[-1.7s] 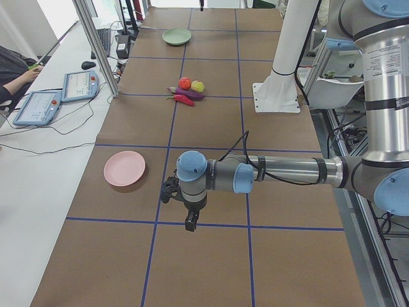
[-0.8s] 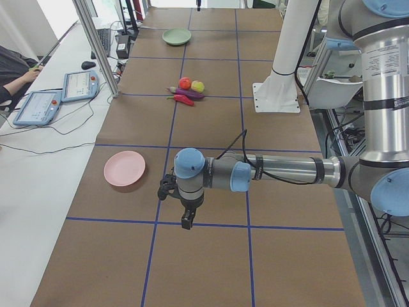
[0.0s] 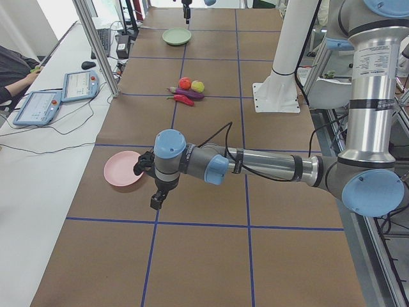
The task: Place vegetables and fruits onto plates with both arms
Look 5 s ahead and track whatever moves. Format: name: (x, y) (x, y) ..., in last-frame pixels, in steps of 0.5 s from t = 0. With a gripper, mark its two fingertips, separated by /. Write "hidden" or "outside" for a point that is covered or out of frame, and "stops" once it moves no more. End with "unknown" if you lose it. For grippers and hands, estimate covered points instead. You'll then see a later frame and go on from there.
red pomegranate: (185, 84) (185, 84) (185, 84) (185, 84) (185, 84) (185, 84) (183, 77) (179, 68) (178, 53) (177, 38) (177, 28)
robot's right gripper: (188, 26)/(186, 21) (186, 47)/(186, 42) (184, 70)/(185, 63) (182, 81)/(183, 72) (184, 86)/(185, 76) (185, 88)/(186, 78) (185, 87)/(186, 79) (180, 73)/(180, 66) (175, 47)/(173, 41) (177, 30)/(173, 26) (180, 31)/(176, 27)

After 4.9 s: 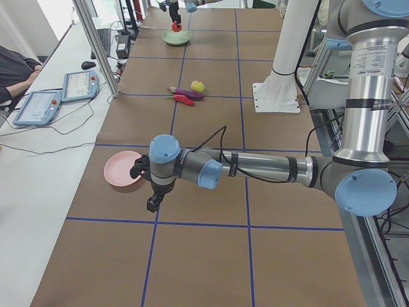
red pomegranate: (176, 27) (179, 32) (182, 37) stops
yellow-green peach: (197, 87) (197, 87) (197, 87) (197, 87) (197, 87) (197, 87) (196, 86) (195, 84) (177, 60) (168, 38) (169, 31)
robot's right gripper: (180, 30)/(175, 27) (177, 28)/(173, 23) (175, 33)/(174, 27) (184, 60)/(185, 53) (194, 79)/(194, 71) (197, 88)/(197, 78) (198, 91)/(197, 82) (196, 90)/(195, 82) (179, 69)/(178, 62) (169, 40)/(167, 35) (171, 30)/(168, 26)

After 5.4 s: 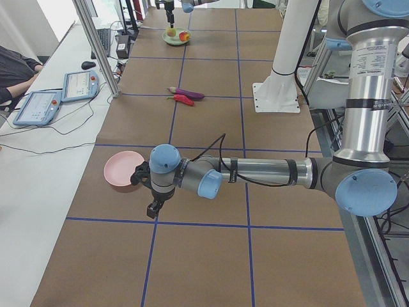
robot's left gripper: (156, 214)/(169, 195) (156, 213)/(169, 195) (153, 208)/(165, 189) (147, 184)/(158, 166) (160, 149)/(168, 134) (174, 123)/(180, 110) (181, 113)/(188, 104) (186, 105)/(191, 95) (198, 99)/(201, 90) (199, 99)/(201, 91) (199, 98)/(200, 94)
robot's right gripper: (173, 30)/(170, 26) (177, 25)/(175, 20) (190, 9)/(190, 4) (202, 7)/(202, 2) stops

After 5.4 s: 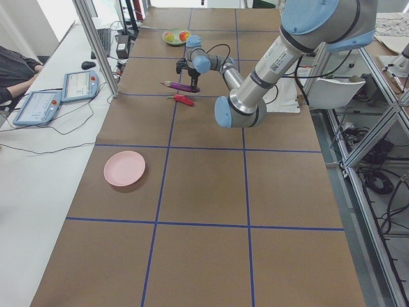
purple eggplant: (181, 87) (159, 110) (137, 133) (115, 156) (116, 162) (116, 167) stops
red chili pepper: (183, 100) (183, 100) (183, 100) (183, 100) (183, 100) (183, 100) (183, 100) (183, 100) (181, 99) (175, 98) (156, 115)
robot's left gripper: (194, 93)/(195, 89) (179, 96)/(180, 92) (143, 132)/(146, 128) (125, 166)/(129, 161) (126, 175)/(137, 164) (132, 146)/(140, 132) (161, 111)/(165, 99) (180, 104)/(183, 94) (184, 103)/(186, 96) (181, 100)/(182, 98) (159, 108)/(160, 105)

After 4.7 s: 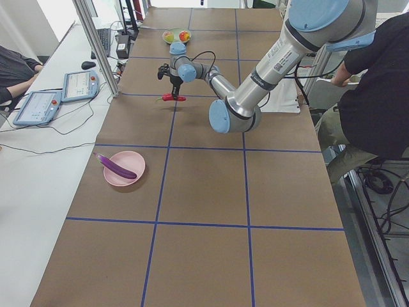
red chili pepper: (173, 98) (146, 125) (128, 145) (130, 151) (132, 158) (133, 162) hidden hidden (133, 162) stops
robot's left gripper: (175, 100)/(176, 97) (147, 120)/(149, 117) (129, 154)/(132, 151) (127, 167)/(136, 157) (125, 162)/(136, 149) (127, 179)/(138, 161) (145, 209)/(155, 188) (177, 222)/(183, 199) (187, 227)/(192, 204) (186, 225)/(191, 202) (185, 220)/(191, 198)

